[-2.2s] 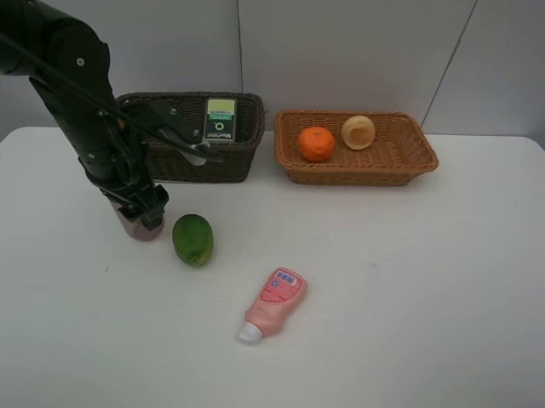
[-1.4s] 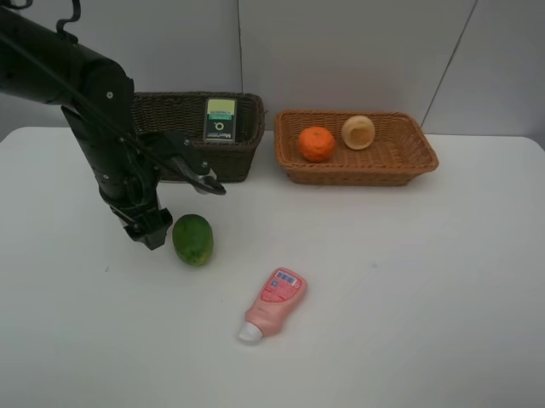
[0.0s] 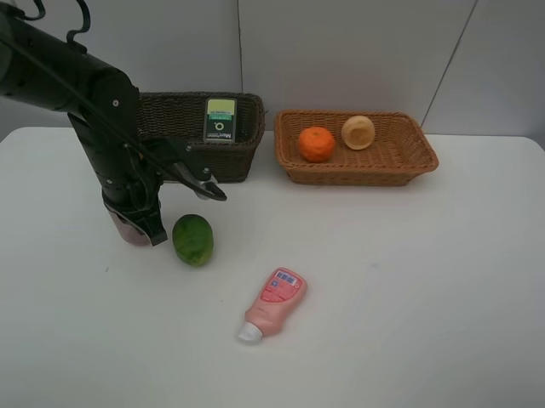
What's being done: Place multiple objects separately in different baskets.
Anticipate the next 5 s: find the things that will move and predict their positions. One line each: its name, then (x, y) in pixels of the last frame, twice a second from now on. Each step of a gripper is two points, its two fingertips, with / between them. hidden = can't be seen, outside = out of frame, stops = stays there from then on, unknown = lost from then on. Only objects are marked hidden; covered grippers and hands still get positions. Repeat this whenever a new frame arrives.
translucent purple cup: (132, 218) (136, 215) (138, 169) (140, 124) (145, 113) (154, 116) (162, 119) (165, 120) (164, 121) (163, 122) hidden
black robot gripper: (141, 237)/(135, 207) (146, 233)/(139, 204) (144, 180)/(148, 166) (142, 128)/(157, 127) (143, 110)/(167, 116) (144, 107)/(179, 116) (145, 105)/(190, 116) (185, 119)/(235, 139) (245, 142)/(295, 172) (261, 209)/(312, 242) (259, 250)/(309, 283)

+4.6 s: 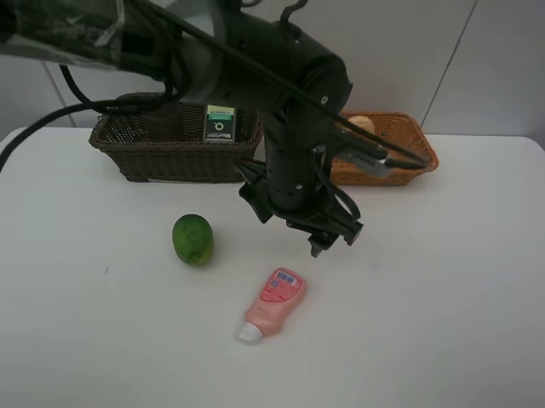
pink bottle with white cap: (274, 304) (274, 304) (274, 304) (274, 304) (274, 304) (276, 306) (277, 307) (278, 307) (291, 303) stops
black robot gripper: (264, 224)/(314, 258) (258, 257)/(308, 289) (256, 275)/(307, 305) (252, 288)/(305, 317) (247, 302)/(300, 332) (250, 312)/(292, 337) (252, 314)/(289, 335) (252, 313)/(290, 334) (276, 297)/(287, 303) (282, 261)/(293, 268) (277, 259)/(309, 278)

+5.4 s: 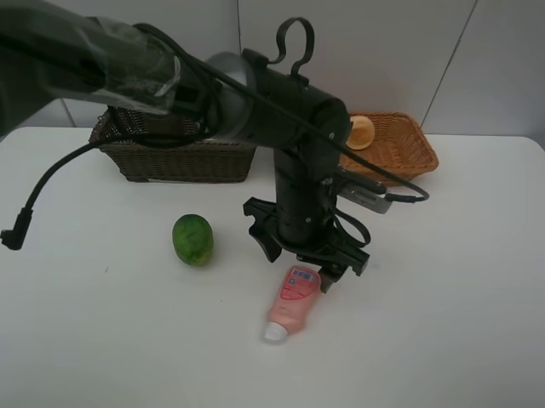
pink bottle with white cap: (293, 303) (293, 303) (293, 303) (293, 303) (290, 303) (288, 302) (296, 289) (293, 239) (257, 162) (219, 112) (224, 94)
black robot gripper: (272, 263)/(324, 293) (271, 271)/(324, 301) (270, 282)/(323, 310) (271, 289)/(323, 317) (273, 293)/(315, 316) (273, 296)/(308, 314) (281, 284)/(317, 302) (277, 235)/(314, 251) (242, 158)/(278, 169) (201, 106)/(238, 111) (208, 89)/(243, 94)

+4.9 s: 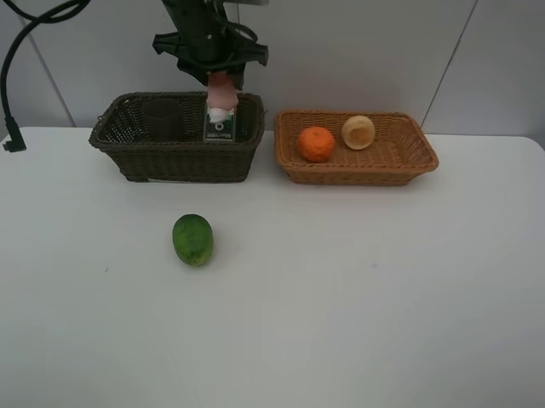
pink bottle with white cap: (221, 91) (232, 105) (239, 116) (239, 123) (240, 131) hidden (240, 131) stops
black robot gripper: (205, 86)/(240, 91) (217, 99)/(251, 104) (223, 110)/(255, 120) (221, 119)/(249, 141) (219, 127)/(244, 161) (209, 141)/(220, 182) (194, 174)/(180, 229) (206, 185)/(173, 234) (211, 190)/(167, 234) (215, 193)/(158, 233) (215, 194)/(158, 233)

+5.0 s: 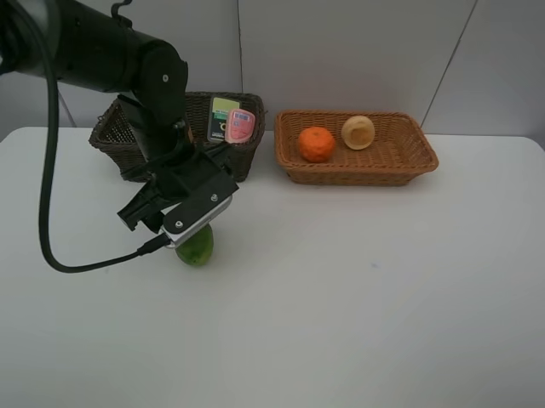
green mango: (192, 240) (192, 240) (192, 240) hidden hidden hidden (267, 159) (297, 142) (337, 127) (356, 132) (355, 143)
black robot gripper: (215, 194)/(158, 233) (217, 207)/(163, 246) (215, 220)/(166, 255) (209, 227)/(173, 253) (211, 223)/(177, 252) (216, 212)/(188, 246) (242, 170)/(248, 200) (281, 130)/(317, 149) (318, 119)/(358, 130) (342, 126)/(374, 138) (340, 135)/(373, 152)

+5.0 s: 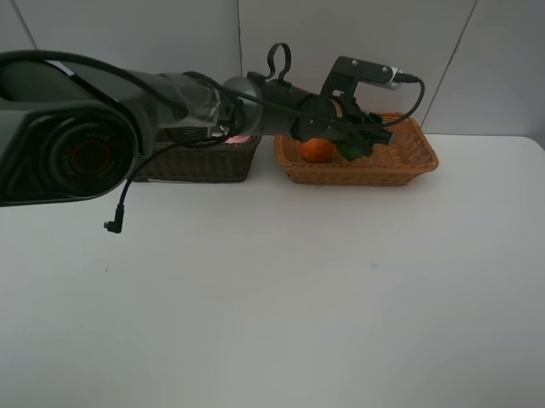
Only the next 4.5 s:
green mango: (353, 143) (367, 150) (352, 151) stops
black robot gripper: (340, 136)/(372, 152) (339, 126)/(377, 145) (261, 105)/(305, 124) (104, 115)/(166, 128) (14, 127)/(91, 140) outside outside outside outside outside

